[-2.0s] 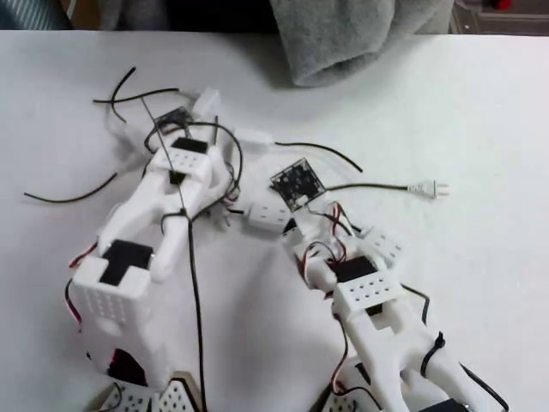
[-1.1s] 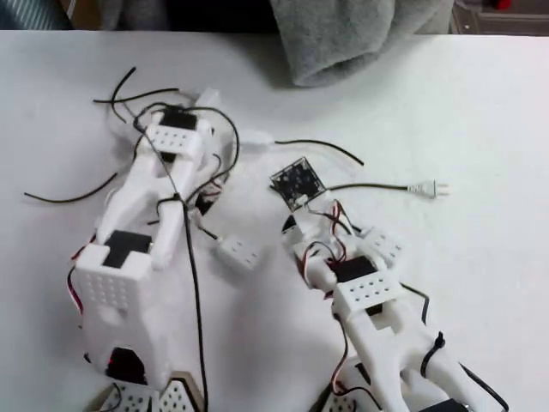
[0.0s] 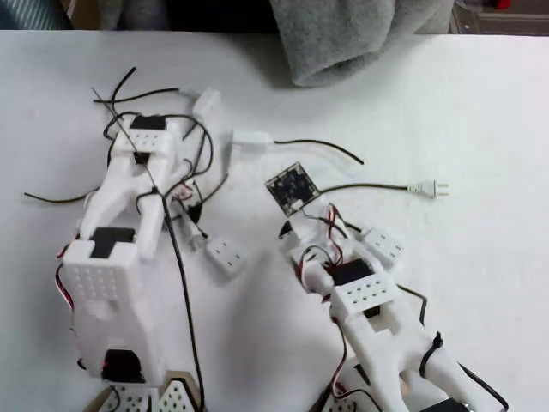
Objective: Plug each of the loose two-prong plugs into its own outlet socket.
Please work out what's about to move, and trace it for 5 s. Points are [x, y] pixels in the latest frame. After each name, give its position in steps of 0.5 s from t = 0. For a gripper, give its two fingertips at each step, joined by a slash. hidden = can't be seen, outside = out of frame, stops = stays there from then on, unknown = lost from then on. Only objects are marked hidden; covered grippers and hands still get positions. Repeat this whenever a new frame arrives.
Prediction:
white outlet socket with black cord: [224, 256] [224, 257] [203, 264] [202, 264] [200, 263] [196, 260] [190, 259] [186, 256] [208, 242] [233, 246] [254, 242]
white two-prong plug with black cord: [191, 230] [195, 233] [192, 233] [189, 233] [187, 232] [183, 227] [177, 223] [174, 218] [204, 205] [237, 208] [260, 203]
left gripper: [183, 231]/[197, 225] [188, 236]/[204, 238] [184, 236]/[198, 239] [182, 236]/[195, 238] [179, 236]/[193, 237] [176, 231]/[190, 233] [171, 227]/[184, 229] [167, 222]/[181, 224] [197, 207]/[211, 211] [229, 210]/[243, 215] [253, 205]/[266, 210]
right gripper: [280, 231]/[287, 222] [280, 231]/[287, 222] [280, 231]/[287, 222] [280, 231]/[287, 222] [280, 231]/[287, 222] [278, 233]/[286, 224] [277, 233]/[285, 225] [276, 234]/[284, 226] [280, 233]/[288, 225] [289, 230]/[298, 223] [304, 220]/[312, 215]

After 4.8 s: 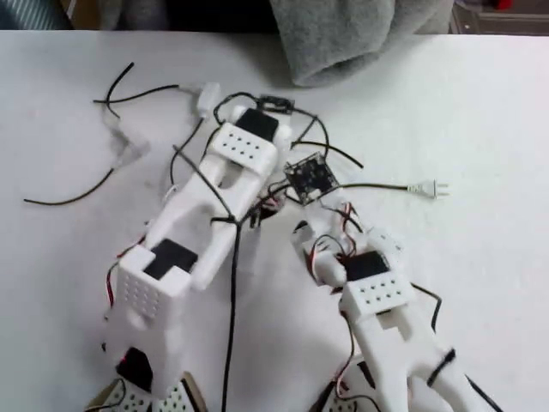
white outlet socket with black cord: [249, 249] [262, 232] [256, 248] [252, 242] [247, 243] [237, 241] [214, 238] [209, 241] [204, 244] hidden hidden
white two-prong plug with black cord: [256, 210] [265, 193] [257, 212] [248, 209] [243, 208] [230, 206] [200, 203] [159, 196] [117, 189] [97, 184] [91, 181]
white outlet socket with inserted plug: hidden hidden hidden hidden hidden [244, 144] [230, 142] [227, 142] stops
left gripper: [249, 212]/[262, 217] [258, 195]/[272, 199] [250, 215]/[265, 219] [242, 211]/[259, 215] [236, 211]/[249, 214] [223, 208]/[236, 211] [193, 205]/[206, 207] [152, 200]/[167, 201] [111, 194]/[127, 195] [91, 190]/[107, 190] [85, 186]/[100, 186]
right gripper: [295, 227]/[304, 221] [317, 209]/[325, 205] [320, 215]/[329, 212] [318, 212]/[328, 209] [318, 212]/[328, 209] [318, 212]/[328, 209] [313, 214]/[322, 210] [285, 224]/[294, 218] [257, 235]/[265, 227] [230, 245]/[240, 234] [202, 256]/[216, 240]

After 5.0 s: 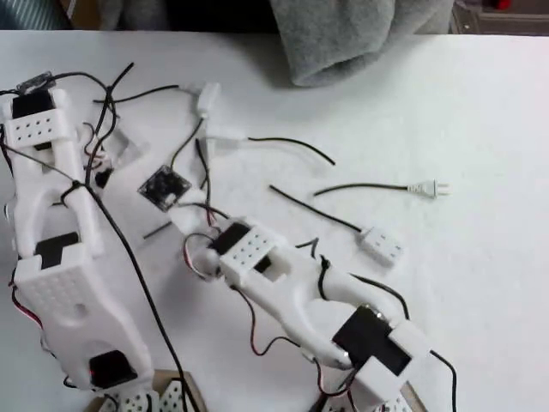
white outlet socket with black cord: hidden [244, 226] [237, 237] [225, 256] [226, 266] [230, 275] [238, 267] [241, 258] [226, 271] [226, 271] hidden
right gripper: [202, 256]/[216, 240] [225, 240]/[240, 226] [226, 244]/[243, 230] [214, 261]/[232, 247] [216, 272]/[233, 258] [220, 281]/[238, 267] [230, 270]/[245, 256] [233, 262]/[249, 249] [258, 247]/[271, 236] [216, 293]/[229, 278] [213, 298]/[226, 284]

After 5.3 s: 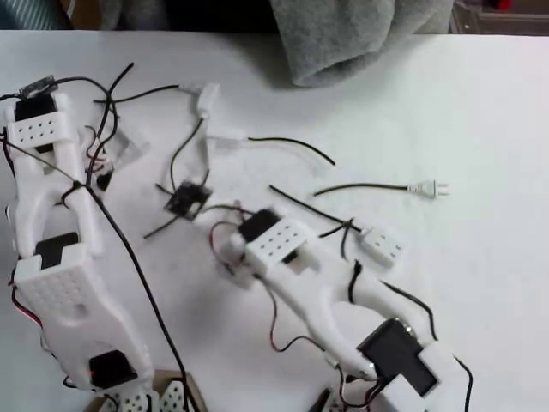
white outlet socket with black cord: [234, 269] [244, 253] [251, 241] hidden [256, 214] hidden [252, 210] hidden hidden [262, 198] [263, 199]
white two-prong plug with black cord: [92, 184] [92, 184] [92, 184] [92, 184] [92, 184] [93, 185] [93, 187] [93, 187] [98, 195] [119, 205] [143, 209]
white outlet socket with inserted plug: [223, 142] [223, 142] [223, 142] [223, 142] [223, 142] [223, 142] [225, 142] [240, 134] [252, 129] stops
white outlet socket with inserted plug: [206, 98] [206, 98] [206, 98] [206, 98] [206, 98] [206, 98] [207, 97] [212, 91] stops
left gripper: [86, 189]/[101, 189] [86, 189]/[101, 189] [86, 189]/[101, 189] [86, 189]/[101, 189] [86, 189]/[101, 189] [87, 190]/[102, 190] [88, 192]/[103, 192] [88, 192]/[103, 192] [91, 198]/[106, 197] [111, 206]/[126, 205] [150, 216]/[165, 218]
right gripper: [228, 276]/[243, 264] [252, 257]/[266, 244] [264, 248]/[277, 236] [239, 265]/[253, 253] [243, 231]/[255, 218] [237, 239]/[249, 224] [241, 224]/[254, 209] [243, 198]/[258, 189] [243, 188]/[258, 180] [267, 179]/[280, 173] [320, 188]/[331, 183]

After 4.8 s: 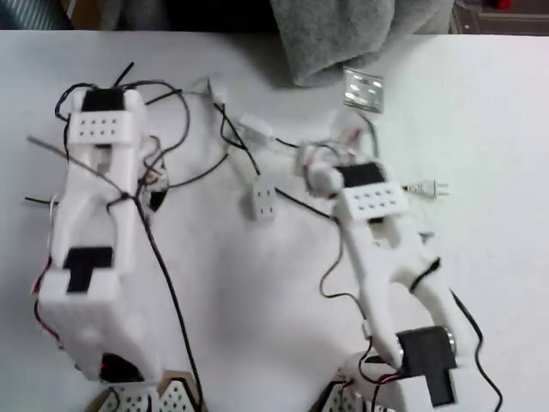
white two-prong plug with black cord: [143, 209] hidden [180, 239] [181, 245] stops
left gripper: [137, 210]/[153, 210] [170, 226]/[184, 228] [173, 238]/[187, 240] [174, 244]/[188, 247] [173, 245]/[187, 248] [173, 247]/[188, 249] [173, 248]/[189, 251] [173, 247]/[189, 250] [173, 247]/[189, 249] [173, 246]/[189, 248] [173, 244]/[191, 242]
right gripper: [303, 178]/[315, 173] [346, 203]/[356, 199] stops

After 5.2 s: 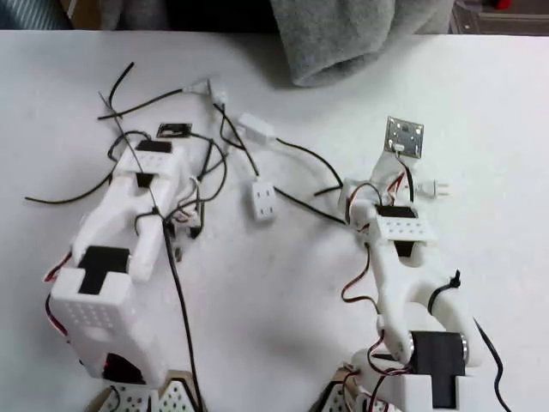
white outlet socket with black cord: [263, 199] [263, 199] [263, 199] [263, 199] [262, 200] [259, 201] [256, 202] [253, 203] stops
white two-prong plug with black cord: [179, 245] [179, 245] [179, 245] [179, 245] [201, 202] [229, 169] [245, 161] [241, 164] [230, 167] [225, 167] [208, 165]
left gripper: [172, 242]/[193, 238] [172, 242]/[193, 237] [172, 244]/[192, 242] [172, 242]/[189, 242] [194, 202]/[208, 204] [224, 169]/[239, 167] [240, 163]/[254, 153] [238, 166]/[248, 156] [227, 169]/[236, 159] [222, 169]/[230, 159] [208, 167]/[215, 155]
right gripper: [345, 204]/[355, 201] [345, 204]/[355, 201] [345, 204]/[355, 201] [345, 204]/[355, 201] [345, 204]/[355, 201] [345, 204]/[355, 201] [345, 204]/[355, 201] [345, 204]/[355, 201] [314, 201]/[324, 195] [250, 203]/[261, 193] [246, 182]/[257, 172]

